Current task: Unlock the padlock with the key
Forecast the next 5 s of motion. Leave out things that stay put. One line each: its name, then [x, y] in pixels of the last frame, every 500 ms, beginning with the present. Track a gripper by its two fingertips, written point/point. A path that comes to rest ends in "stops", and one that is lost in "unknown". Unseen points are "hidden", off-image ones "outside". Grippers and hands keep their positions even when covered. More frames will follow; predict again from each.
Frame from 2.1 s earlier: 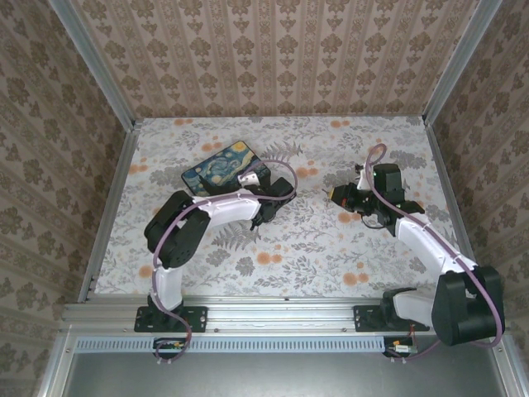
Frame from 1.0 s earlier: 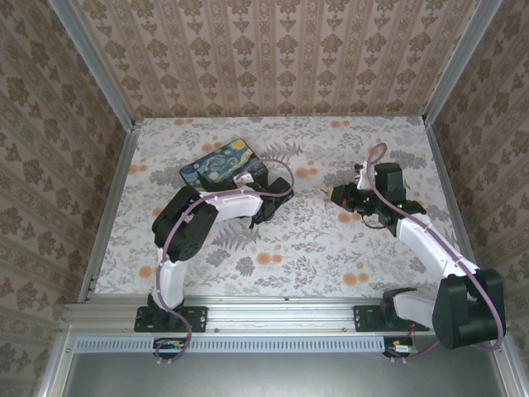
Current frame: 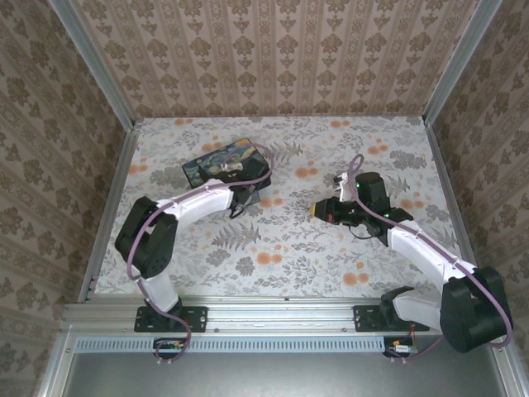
black box with Starry Night lid: [227, 171] [229, 179] [234, 187] [243, 196] [247, 201] [247, 201] [247, 200] [244, 198] [236, 195] [232, 193] [231, 193]
small metal padlock: hidden hidden [250, 198] [267, 209] [276, 215] hidden hidden hidden hidden hidden hidden
small silver key on ring: [308, 211] [279, 218] [263, 208] [272, 202] [302, 195] [336, 192] [343, 190] [342, 185] [333, 190] [326, 200] [330, 193]
robot's left gripper: [237, 198]/[244, 196] [236, 200]/[242, 197] [245, 199]/[251, 194] [243, 192]/[246, 188] [247, 200]/[269, 190] [272, 239]/[294, 230] [272, 223]/[287, 212] [270, 220]/[278, 213] [257, 214]/[258, 214] [245, 211]/[259, 205] [254, 225]/[268, 215]
robot's right gripper: [311, 210]/[311, 210] [284, 219]/[284, 219] [268, 209]/[268, 209] [267, 207]/[267, 207] [307, 191]/[307, 191] [345, 195]/[345, 195] [349, 193]/[349, 193] [347, 186]/[347, 186] [342, 188]/[342, 188] [330, 203]/[330, 203] [339, 189]/[339, 189]

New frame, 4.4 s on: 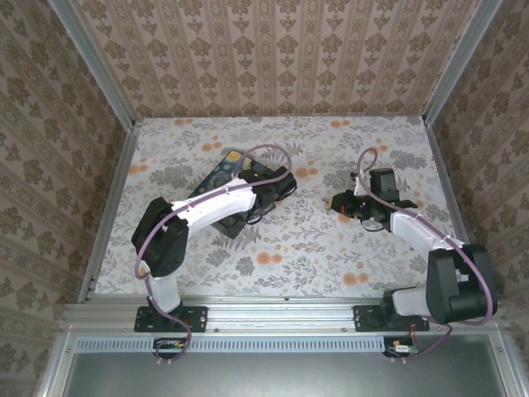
small silver key on ring: [326, 201] [330, 194] [333, 188] [334, 186] [332, 187] [329, 189] [329, 190] [329, 191] [323, 194] [311, 195] [290, 196]
robot's left gripper: [244, 211]/[255, 205] [254, 226]/[269, 217] [252, 220]/[266, 207] [251, 217]/[260, 206] [252, 211]/[256, 206] [243, 211]/[248, 206] [240, 208]/[245, 204] [240, 199]/[247, 196] [238, 194]/[244, 191] [231, 183]/[240, 179] [225, 174]/[240, 166]
robot's right gripper: [330, 203]/[330, 203] [339, 190]/[339, 190] [340, 189]/[340, 189] [338, 188]/[338, 188] [334, 191]/[334, 191] [333, 191]/[333, 191] [332, 193]/[332, 193] [333, 193]/[333, 193] [329, 194]/[329, 194] [317, 194]/[317, 194] [290, 198]/[290, 198]

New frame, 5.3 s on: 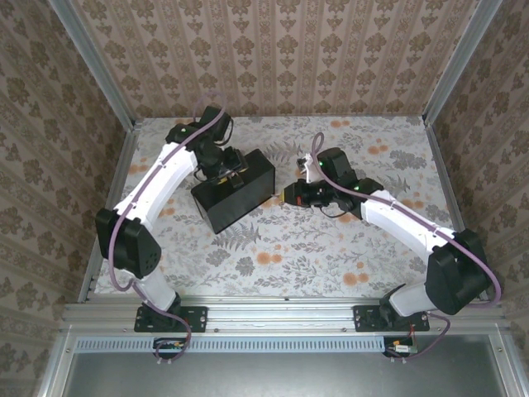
small silver key on ring: [277, 197] [257, 193] [255, 194] [255, 194] [255, 194] [247, 196] [244, 196] [241, 195] [239, 194] [236, 192] [238, 186]
robot's left gripper: [226, 178]/[242, 170] [229, 179]/[242, 172] [232, 183]/[247, 177] [229, 186]/[243, 176] [228, 187]/[239, 180] [228, 187]/[237, 181] [228, 187]/[237, 181] [228, 187]/[237, 180] [229, 186]/[237, 180] [228, 184]/[235, 177] [226, 182]/[234, 175]
robot's right gripper: [281, 198]/[281, 198] [262, 192]/[262, 192] [260, 193]/[260, 193] [259, 192]/[259, 192] [257, 192]/[257, 192] [249, 195]/[249, 195] [246, 192]/[246, 192] [244, 192]/[244, 192] [244, 192]/[244, 192] [236, 187]/[236, 187] [245, 185]/[253, 187]

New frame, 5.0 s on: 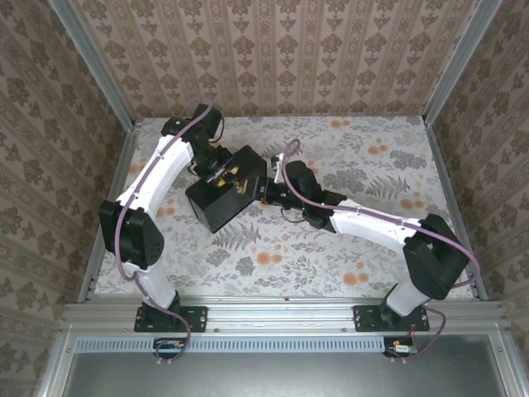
black box with Starry Night lid: [226, 189] [226, 189] [226, 189] [227, 188] [232, 184] [234, 184] stops
small metal padlock: [229, 177] [229, 177] [229, 177] [229, 175] [232, 173] [234, 171] [237, 171] stops
small silver key on ring: [238, 186] [236, 189] [236, 185] [234, 181] hidden hidden [244, 176] [246, 177] hidden hidden [246, 174]
robot's left gripper: [226, 182]/[233, 175] [226, 182]/[234, 175] [226, 182]/[234, 174] [226, 182]/[234, 175] [232, 178]/[239, 170] [234, 177]/[241, 169] stops
robot's right gripper: [245, 185]/[253, 187] [241, 205]/[245, 197] [235, 197]/[237, 189] [233, 184]/[237, 175] [236, 180]/[238, 175] [237, 177]/[238, 175] [251, 181]/[256, 173] [250, 184]/[254, 176] [247, 177]/[250, 171] stops

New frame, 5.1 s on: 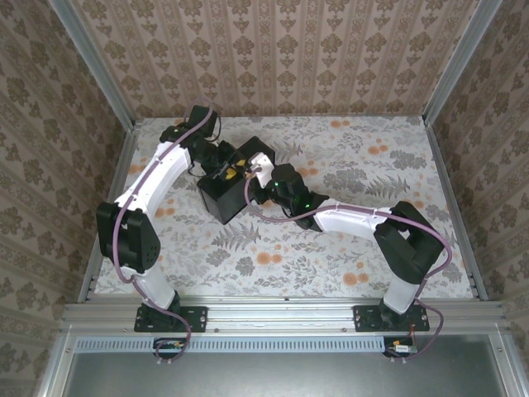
robot's left gripper: [236, 173]/[243, 165] [232, 174]/[241, 164] [220, 168]/[229, 157] [205, 162]/[217, 155] [207, 172]/[218, 168] [209, 174]/[220, 170] [212, 175]/[222, 171] [212, 176]/[222, 172] [211, 180]/[222, 175] [216, 186]/[226, 180] [215, 187]/[224, 180]
robot's right gripper: [249, 175]/[249, 175] [251, 176]/[251, 176] [255, 175]/[255, 175] [257, 166]/[258, 166] [259, 172]/[266, 172] [252, 167]/[262, 167] [246, 170]/[256, 169] [246, 175]/[256, 172] [246, 174]/[252, 171] [246, 170]/[247, 169] [241, 172]/[249, 170]

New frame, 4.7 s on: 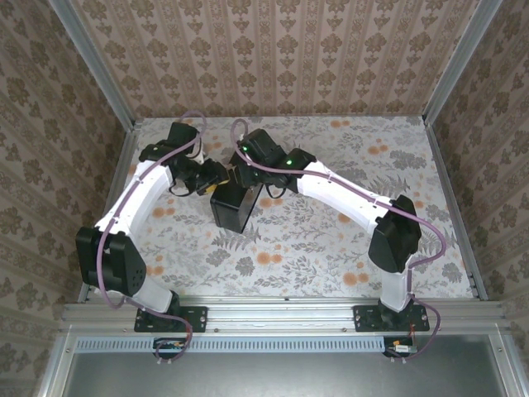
black box with Starry Night lid: [237, 186] [237, 186] [236, 186] [238, 183] [239, 182] [240, 180] [243, 174] [245, 169] stops
small metal padlock: [238, 174] hidden hidden [242, 166] [242, 166] [243, 166] hidden hidden hidden [343, 223] [343, 223]
robot's left gripper: [217, 187]/[226, 181] [215, 187]/[224, 180] [214, 188]/[223, 181] [214, 188]/[223, 182] [215, 191]/[224, 185] [217, 192]/[226, 185] [229, 196]/[239, 190] [230, 199]/[239, 193] [215, 183]/[226, 175] [197, 183]/[210, 176] [195, 187]/[208, 180]
robot's right gripper: [241, 174]/[249, 172] [236, 178]/[247, 172] [238, 180]/[249, 172] [244, 170]/[249, 167] [247, 166]/[251, 165] [249, 170]/[250, 170] [250, 163]/[251, 163] [250, 151]/[252, 151] [296, 160]/[299, 161] [327, 205]/[345, 209] [238, 167]/[268, 162]

